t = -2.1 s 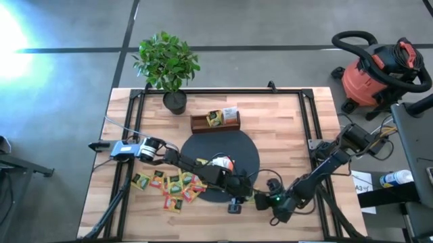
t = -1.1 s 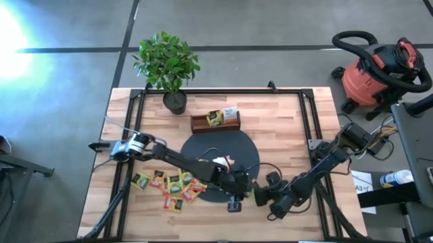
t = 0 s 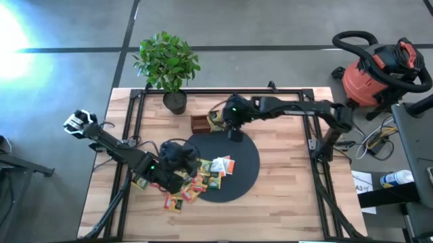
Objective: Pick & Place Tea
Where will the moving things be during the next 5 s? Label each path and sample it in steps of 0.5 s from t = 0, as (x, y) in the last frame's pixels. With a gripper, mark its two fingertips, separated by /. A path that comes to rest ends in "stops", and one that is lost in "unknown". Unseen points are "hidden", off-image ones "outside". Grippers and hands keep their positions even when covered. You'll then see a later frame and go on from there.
robot's left gripper: (193, 149)/(197, 151) (187, 141)/(191, 142) (187, 139)/(190, 140) (188, 146)/(192, 148) (174, 175)/(177, 178) (186, 176)/(189, 178) (194, 181)/(196, 184) (195, 182)/(197, 184) (197, 180)/(199, 183) stops
robot's right gripper: (225, 122)/(225, 122) (222, 116)/(222, 116) (221, 117)/(221, 117) (223, 119)/(222, 113) (233, 140)/(232, 134) (219, 163)/(220, 157) (212, 181)/(216, 178) (206, 181)/(210, 178) (205, 179)/(207, 177) (207, 174)/(207, 173) (210, 171)/(211, 170)

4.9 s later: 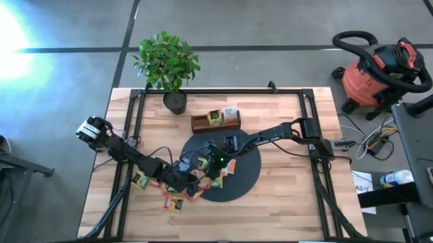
red-yellow tea bag: (200, 175) (200, 175) (200, 173) (203, 164) (207, 154) (209, 153) (210, 154) (211, 155) (210, 153) (207, 140) (203, 121)
robot's left gripper: (197, 179)/(200, 181) (198, 177)/(200, 179) (198, 175)/(201, 178) (199, 175)/(202, 178) (199, 166)/(202, 168) (204, 156)/(207, 158) (205, 158)/(208, 160) (206, 157)/(209, 159) (206, 155)/(209, 157) (199, 143)/(202, 145) (192, 138)/(195, 139)
robot's right gripper: (211, 171)/(211, 170) (208, 174)/(211, 171) (207, 172)/(208, 171) (207, 155)/(207, 155) (214, 146)/(214, 146) (216, 145)/(218, 142) (216, 146)/(219, 143) (213, 149)/(216, 147) (214, 148)/(214, 147) (208, 127)/(208, 127) (201, 114)/(201, 114)

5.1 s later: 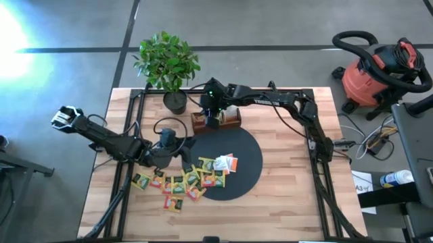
green-yellow tea bag: (178, 185) (178, 185) (178, 185) (178, 185) (178, 185) (178, 185) (178, 185) (178, 183) (180, 180) (181, 178) (182, 175)
robot's left gripper: (192, 138)/(195, 139) (191, 137)/(194, 138) (191, 136)/(194, 138) (187, 143)/(190, 145) (175, 166)/(178, 169) (174, 192)/(176, 195) (175, 189)/(178, 191) (179, 181)/(182, 183) (179, 179)/(182, 182) (180, 176)/(183, 179) (181, 175)/(184, 178)
robot's right gripper: (201, 114)/(201, 114) (200, 118)/(200, 118) (200, 114)/(200, 114) (201, 117)/(202, 111) (210, 127)/(210, 120) (208, 155)/(209, 148) (192, 172)/(192, 166) (186, 176)/(187, 170) (189, 171)/(189, 165) (187, 172)/(188, 169) (186, 168)/(186, 167)

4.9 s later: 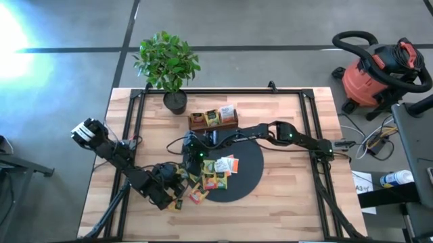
green-yellow tea bag: (181, 175) (184, 174) (187, 172) (189, 171) (189, 170) (189, 169) (189, 168) (189, 163) stops
robot's left gripper: (181, 176)/(184, 178) (182, 171)/(184, 173) (174, 163)/(176, 165) (179, 164)/(181, 168) (181, 167)/(183, 170) (183, 167)/(184, 169) (185, 164)/(185, 164) (184, 152)/(184, 152) (181, 151)/(182, 152) stops
robot's right gripper: (185, 169)/(186, 167) (187, 162)/(187, 162) (192, 165)/(192, 165) (191, 167)/(191, 167) (191, 168)/(191, 168) (191, 168)/(191, 168) (194, 164)/(193, 162) (212, 147)/(213, 138) (223, 148)/(225, 140) (198, 163)/(200, 159) (194, 166)/(196, 163)

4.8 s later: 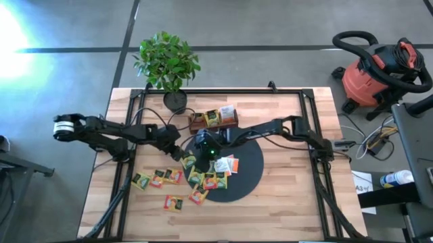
green-yellow tea bag: (188, 160) (187, 160) (186, 160) (184, 155) (189, 136) (195, 129) (194, 134) stops
robot's left gripper: (179, 154)/(181, 155) (182, 155)/(184, 156) (184, 159)/(185, 160) (178, 158)/(178, 158) (186, 133)/(186, 133) (208, 115)/(208, 115) (194, 120)/(195, 121) (192, 128)/(193, 133) stops
robot's right gripper: (195, 166)/(197, 163) (195, 166)/(197, 163) (195, 164)/(197, 162) (195, 164)/(197, 162) (197, 150)/(198, 147) (237, 132)/(239, 129) (237, 136)/(240, 133) (236, 139)/(239, 135) stops

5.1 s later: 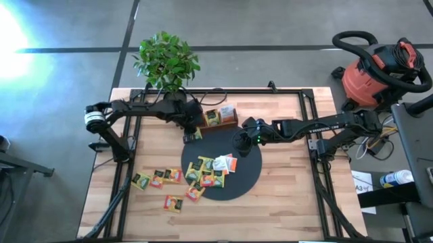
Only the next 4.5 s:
green-yellow tea bag: (194, 134) (202, 128) (210, 123) (214, 121) (217, 120) stops
robot's left gripper: (194, 128)/(194, 131) (197, 128)/(197, 128) (205, 122)/(205, 122) (218, 120)/(218, 120) (215, 119)/(215, 119) (216, 122)/(216, 122) (220, 118)/(220, 119) (218, 110)/(218, 112) (210, 137)/(211, 139) (202, 164)/(203, 166)
robot's right gripper: (236, 140)/(240, 136) (236, 140)/(240, 136) (238, 140)/(241, 136) (243, 142)/(247, 139) (246, 142)/(249, 138) (246, 142)/(249, 138) (246, 142)/(249, 138) (246, 142)/(249, 138) (243, 149)/(245, 145) (239, 158)/(241, 155)

